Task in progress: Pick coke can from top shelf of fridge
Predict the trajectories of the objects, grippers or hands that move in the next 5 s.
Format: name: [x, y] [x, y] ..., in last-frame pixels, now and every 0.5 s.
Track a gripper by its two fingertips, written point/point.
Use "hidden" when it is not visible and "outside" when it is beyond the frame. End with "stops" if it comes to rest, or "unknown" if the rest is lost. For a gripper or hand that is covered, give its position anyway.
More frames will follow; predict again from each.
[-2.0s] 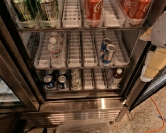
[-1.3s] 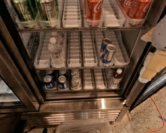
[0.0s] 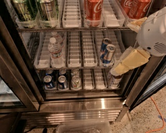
robot gripper: [112, 72]/[128, 25] [97, 66]/[118, 21] [81, 60]/[109, 18] [70, 53]/[104, 14] [68, 45]/[105, 11] [74, 38]/[114, 11] [76, 34]/[119, 9] [74, 30]/[117, 5] [72, 25]/[115, 1] [77, 22]/[120, 1] [78, 21]/[121, 2]

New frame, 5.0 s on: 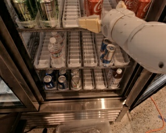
red Coca-Cola can: [94, 11] [94, 11] [94, 11] [94, 11] [94, 11] [94, 11] [94, 11] [94, 11] [93, 10] [93, 10] [93, 7]
robot gripper: [78, 21]/[121, 2] [76, 17]/[117, 0] [77, 15]/[114, 0] [78, 15]/[112, 1] [79, 13]/[109, 1] [80, 13]/[108, 2] [81, 12]/[107, 3] [83, 11]/[103, 4] [83, 10]/[102, 3] [83, 10]/[102, 3] [82, 7]/[102, 2]

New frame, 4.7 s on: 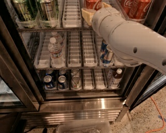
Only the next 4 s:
red Coca-Cola can: [93, 10] [93, 5] [92, 1] [97, 3] [101, 9] [104, 19] [106, 32] [105, 44] [102, 52]
robot gripper: [83, 10]/[102, 3] [82, 5]/[102, 1] [80, 1]/[102, 0] [84, 1]/[106, 0] [88, 9]/[110, 5] [92, 21]/[113, 13] [94, 35]/[114, 24] [94, 47]/[114, 36] [92, 55]/[110, 44]

